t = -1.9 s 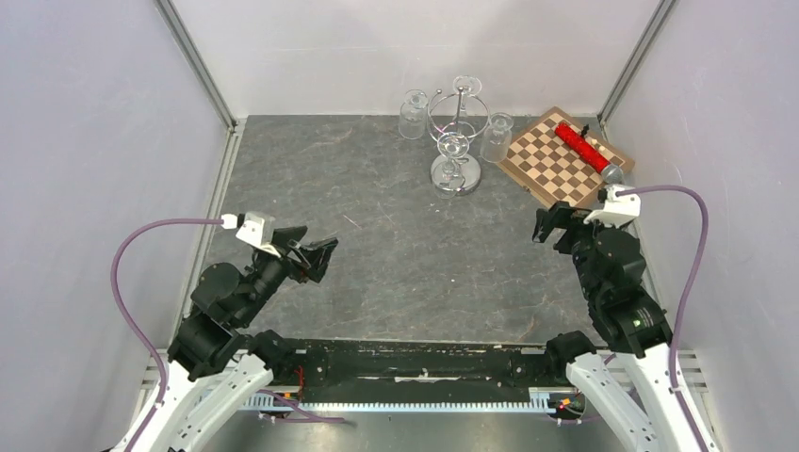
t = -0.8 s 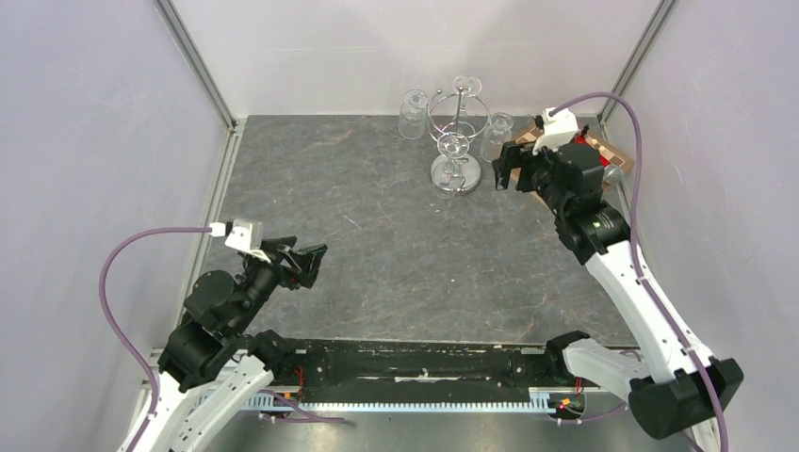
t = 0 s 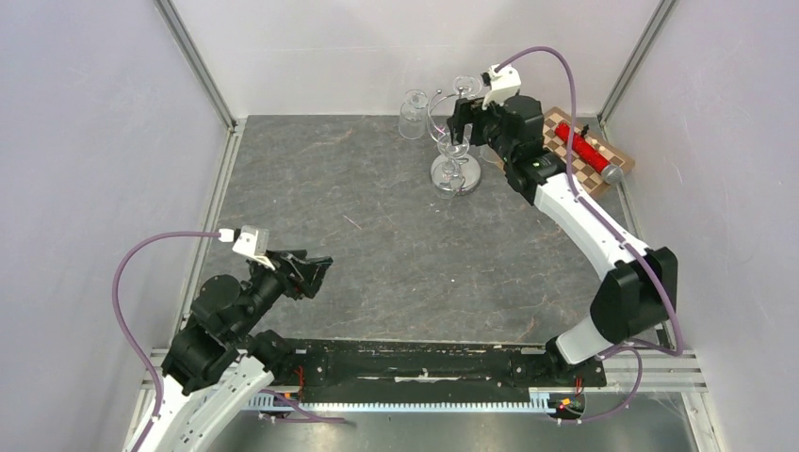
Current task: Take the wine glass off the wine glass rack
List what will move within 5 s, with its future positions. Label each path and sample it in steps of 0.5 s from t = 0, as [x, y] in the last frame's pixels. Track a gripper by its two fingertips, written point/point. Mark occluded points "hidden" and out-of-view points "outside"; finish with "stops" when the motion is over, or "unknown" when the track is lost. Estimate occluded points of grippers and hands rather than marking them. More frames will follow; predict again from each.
robot's right gripper: [451, 119]/[484, 111] [447, 111]/[475, 104] [447, 106]/[468, 101] [449, 102]/[463, 99] [454, 96]/[463, 94] [455, 99]/[462, 97] [458, 98]/[458, 98] [457, 97]/[458, 97] [457, 96]/[457, 96] [456, 98]/[457, 98] [454, 103]/[455, 103]

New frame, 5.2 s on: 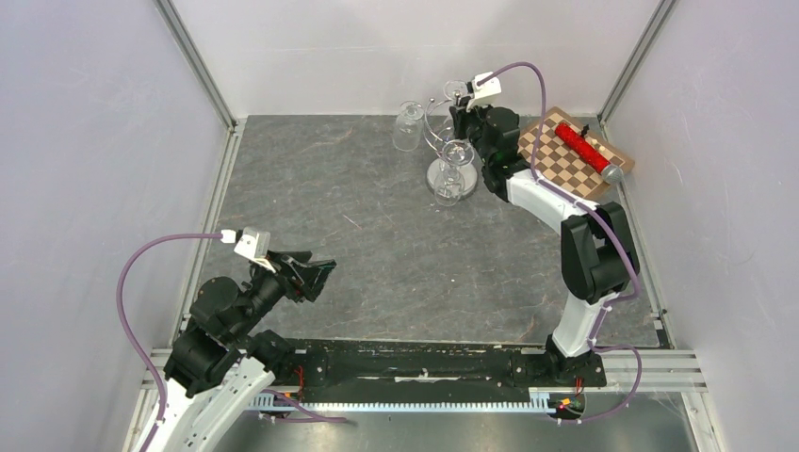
chrome wine glass rack: [453, 147] [449, 151] [443, 157] [436, 174] [431, 192] [427, 206] [424, 219] [422, 224] stops
clear wine glass: [407, 126] [403, 129] [397, 134] [388, 157] [382, 185] [381, 206] [381, 227] [380, 237] stops
robot's right gripper: [453, 104]/[454, 104] [449, 107]/[449, 107] [445, 112]/[446, 112] [435, 133]/[435, 132] [428, 150]/[429, 149] [422, 168]/[422, 168] [417, 183]/[418, 183] [415, 193]/[415, 193] [416, 199]/[416, 198] [416, 197]/[417, 195] [415, 186]/[419, 178]

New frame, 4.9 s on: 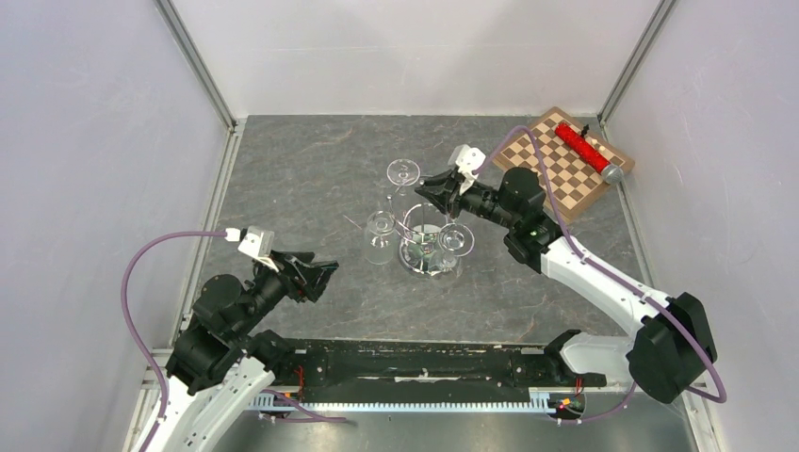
robot's left gripper: [315, 253]/[336, 260] [316, 253]/[337, 260] [314, 252]/[338, 260] [312, 256]/[336, 263] [286, 234]/[310, 234] [317, 204]/[338, 193] [338, 220]/[353, 203] [353, 222]/[364, 207] [363, 228]/[372, 216] [373, 230]/[379, 222] [377, 226]/[378, 225]
robot's right gripper: [415, 188]/[418, 182] [414, 185]/[426, 162] [431, 172]/[456, 141] [478, 196]/[517, 179] [480, 245]/[516, 233] [488, 244]/[523, 234] [502, 244]/[538, 235] stops

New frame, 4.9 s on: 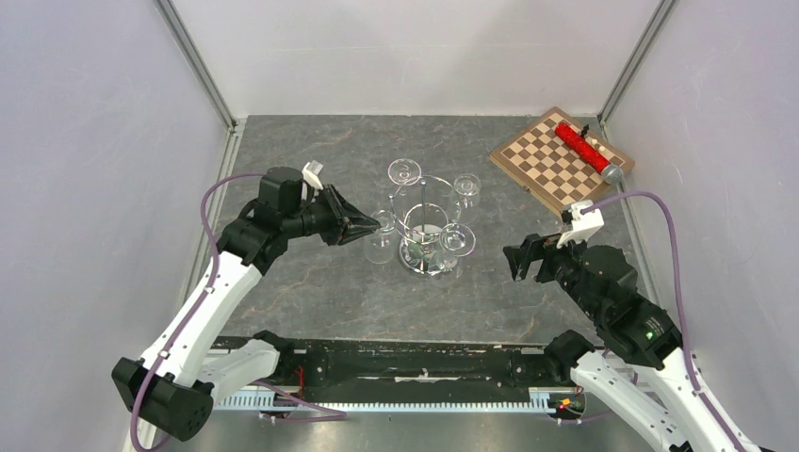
clear wine glass: [381, 237] [377, 236] [367, 237] [359, 243] [360, 264] [382, 300] [391, 313] [409, 309] [416, 300] stops
robot's left gripper: [376, 227]/[378, 225] [378, 223]/[378, 223] [374, 218]/[374, 218] [361, 230]/[361, 230] [363, 263]/[363, 263] [384, 305]/[384, 305] [402, 322]/[402, 322] [426, 343]/[426, 343] [425, 331]/[425, 331] stops
robot's right gripper: [505, 246]/[541, 238] [505, 248]/[541, 240] [504, 248]/[540, 240] [502, 249]/[538, 240] [483, 274]/[508, 253] [468, 301]/[483, 283] [459, 298]/[470, 291] [454, 300]/[462, 299] [447, 309]/[453, 307] [430, 317]/[437, 314] [421, 320]/[427, 317]

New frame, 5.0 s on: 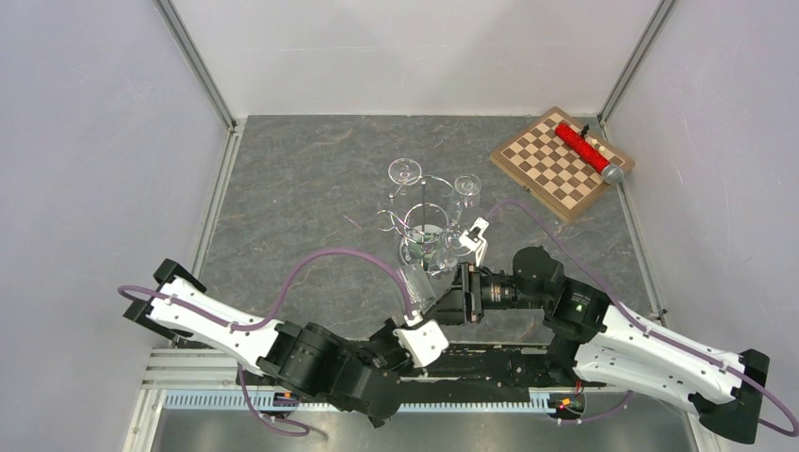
clear wine glass: [418, 293] [417, 295] [415, 296] [427, 291] [444, 303] [453, 300] [450, 291] [443, 290] [438, 290] [433, 291] [404, 297]
robot's left gripper: [423, 328]/[423, 328] [425, 330]/[425, 330] [421, 331]/[421, 331] [422, 324]/[436, 348] [413, 301]/[430, 325] [412, 285]/[431, 301] [401, 282]/[420, 288] [405, 289]/[421, 292] [414, 288]/[418, 289] [413, 286]/[413, 286] [383, 291]/[383, 291]
robot's right gripper: [421, 320]/[426, 317] [418, 319]/[421, 319] [416, 322]/[417, 321] [425, 318]/[427, 316] [452, 325]/[454, 321] [467, 317]/[468, 312] [465, 304]/[466, 297] [456, 300]/[457, 293] [453, 299]/[454, 293] [450, 299]/[452, 291] [447, 293]/[454, 266]

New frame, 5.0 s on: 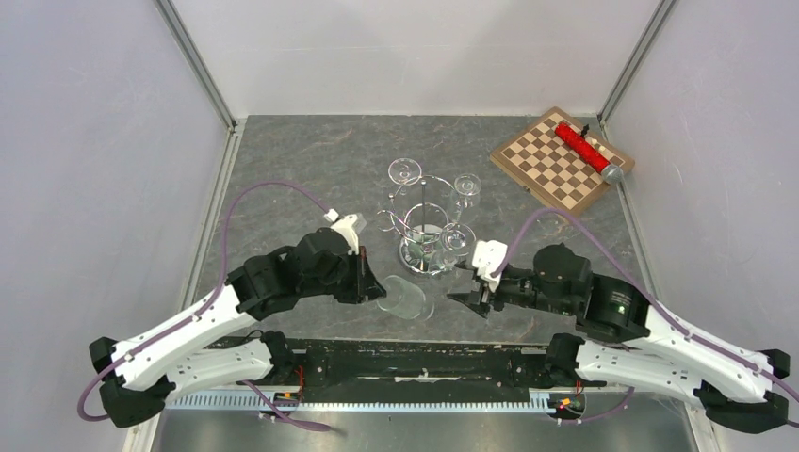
clear wine glass: [406, 298] [359, 262] [317, 232] [308, 210] [305, 189] stops
robot's left gripper: [384, 292]/[384, 292] [342, 261]/[342, 261] [299, 230]/[299, 230] [288, 200]/[288, 200] [289, 185]/[289, 185] [291, 177]/[291, 177] [289, 180]/[289, 180] [283, 179]/[297, 174] [285, 178]/[301, 171] [324, 185]/[340, 180] [363, 164]/[374, 159]
robot's right gripper: [447, 294]/[454, 267] [453, 292]/[461, 263] [458, 292]/[468, 264] [467, 289]/[480, 263] [474, 292]/[488, 266] [474, 293]/[488, 268] [469, 295]/[484, 269] [464, 296]/[481, 268] [459, 289]/[478, 262] [459, 281]/[480, 257] [459, 282]/[481, 258]

